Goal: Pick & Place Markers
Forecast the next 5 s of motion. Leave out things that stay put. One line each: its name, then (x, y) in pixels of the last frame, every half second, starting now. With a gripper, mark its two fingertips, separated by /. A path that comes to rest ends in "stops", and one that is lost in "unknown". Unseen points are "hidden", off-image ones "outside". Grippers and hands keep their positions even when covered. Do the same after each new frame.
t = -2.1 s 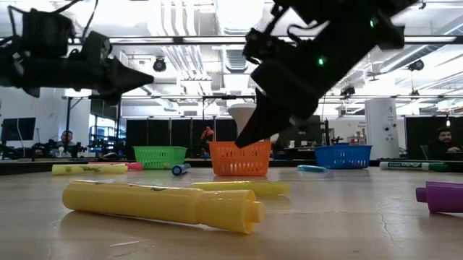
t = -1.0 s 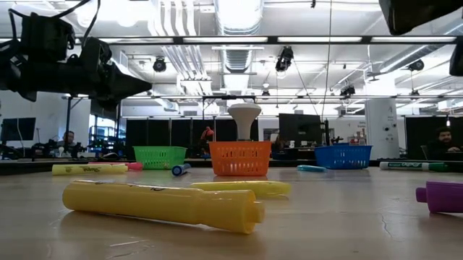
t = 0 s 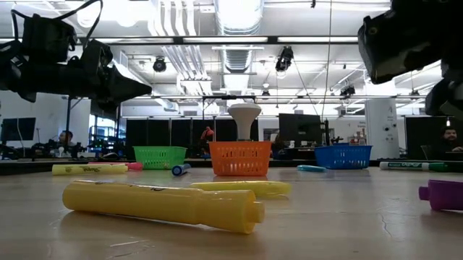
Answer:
thick purple highlighter: (461, 196) (405, 123) (365, 152) (353, 168) (344, 174) (351, 175) (331, 174) (337, 173) (336, 131) hidden hidden
robot's right gripper: outside (374, 131)/(371, 132) (362, 163)/(352, 161) (343, 160)/(331, 153) (346, 146)/(357, 142) (374, 148)/(378, 146) (349, 177)/(341, 169) (341, 181)/(338, 178) (329, 123)/(330, 122) (338, 138)/(342, 138) (336, 137)/(343, 136)

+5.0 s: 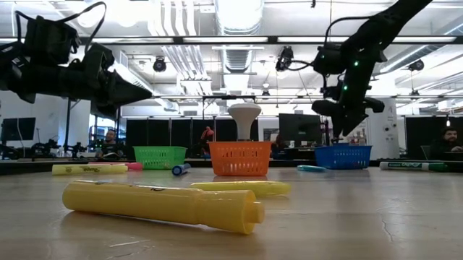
white dry-erase marker: hidden hidden hidden hidden hidden hidden hidden (157, 88) (204, 109) (242, 128) (241, 142)
robot's left gripper: (150, 94)/(150, 94) (149, 99)/(149, 99) (132, 118)/(131, 116) (44, 117)/(30, 112) outside outside outside (174, 81)/(176, 77) (233, 95)/(235, 91) (252, 117)/(255, 114) (248, 133)/(251, 130)
robot's right gripper: (336, 137)/(343, 136) (306, 103)/(306, 103) (305, 95)/(305, 95) (298, 95)/(298, 95) stops

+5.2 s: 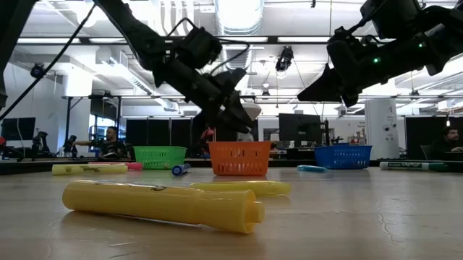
slim purple marker: hidden hidden hidden hidden hidden hidden (389, 109) (293, 77) (239, 66) (200, 64) (192, 67)
robot's left gripper: (244, 131)/(249, 127) (228, 105)/(231, 101) (184, 100)/(184, 100) (178, 101)/(178, 101) (178, 102)/(178, 102) (178, 107)/(178, 107) (186, 89)/(185, 86) (189, 49)/(184, 40) (192, 52)/(187, 43) (202, 60)/(199, 51) (211, 51)/(210, 48)
robot's right gripper: (297, 99)/(297, 99) (299, 103)/(299, 103) (304, 103)/(304, 103) (416, 112)/(416, 112) outside outside (423, 117)/(423, 119) (280, 73)/(280, 75) (212, 79)/(213, 81) (196, 64)/(197, 66) (192, 65)/(193, 68)

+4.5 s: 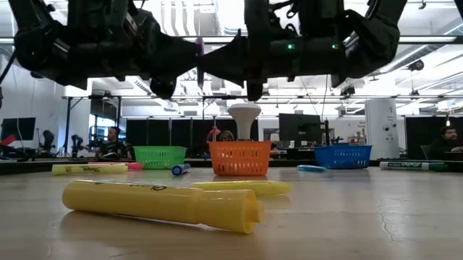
slim purple marker: (200, 64) (192, 67) (181, 80) (161, 130) hidden hidden hidden hidden hidden hidden hidden
pale yellow highlighter: (90, 169) (90, 169) (90, 169) (90, 169) (90, 169) (90, 169) (90, 169) (111, 156) (156, 97) (190, 76) (203, 67)
robot's left gripper: (202, 60)/(199, 51) (211, 51)/(210, 48) (191, 75)/(192, 74) (169, 130)/(170, 130) (165, 134)/(169, 134) (130, 132)/(130, 132) (113, 162)/(113, 164) (128, 155)/(128, 156) (176, 77)/(175, 74) (195, 50)/(194, 46) (210, 43)/(209, 39)
robot's right gripper: (196, 64)/(197, 66) (192, 65)/(193, 68) (195, 87)/(199, 93) (196, 92)/(200, 98) (196, 93)/(200, 98) (198, 99)/(201, 103) (198, 100)/(201, 104) (201, 105)/(204, 109) (210, 107)/(216, 113) (195, 62)/(204, 76) (191, 59)/(195, 67)

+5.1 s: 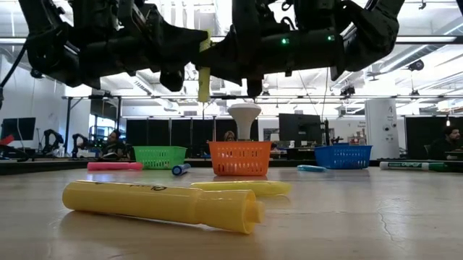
pale yellow highlighter: (205, 66) (279, 91) (333, 121) (338, 141) (334, 149) hidden hidden hidden hidden hidden hidden
light blue marker: (312, 168) (312, 168) (312, 168) (312, 168) (312, 168) (312, 168) (312, 168) (310, 166) (301, 155) (292, 144) (254, 115)
robot's left gripper: (209, 44)/(207, 39) (182, 55)/(178, 46) (178, 53)/(175, 45) (178, 54)/(175, 46) (178, 54)/(175, 46) (178, 56)/(176, 48) (179, 67)/(178, 61) (179, 69)/(179, 69) (179, 74)/(179, 74) (179, 75)/(179, 75) (186, 77)/(184, 70)
robot's right gripper: (192, 62)/(195, 67) (278, 91)/(281, 92) (327, 124)/(330, 123) (338, 151)/(340, 150) (333, 154)/(336, 153) (328, 154)/(337, 155) (325, 126)/(327, 126) (320, 124)/(321, 125) (314, 163)/(322, 164) (310, 167)/(311, 167) (263, 105)/(265, 105)

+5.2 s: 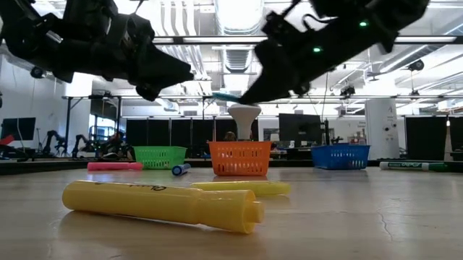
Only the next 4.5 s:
light blue marker: (231, 98) (208, 95) (206, 88) (204, 81) (182, 69) (164, 123) (164, 142) hidden hidden hidden
robot's left gripper: (191, 78)/(189, 70) (196, 88)/(194, 81) (195, 88)/(192, 81) (195, 82)/(194, 81) (175, 61)/(175, 60) (157, 113)/(158, 113) (156, 130)/(157, 130) (152, 124)/(157, 124) (139, 100)/(139, 99) (108, 98)/(105, 98)
robot's right gripper: (241, 102)/(243, 102) (220, 97)/(222, 97) (216, 86)/(218, 86) (215, 85)/(217, 85) (241, 99)/(247, 98) (278, 92)/(279, 91) (283, 88)/(283, 88) stops

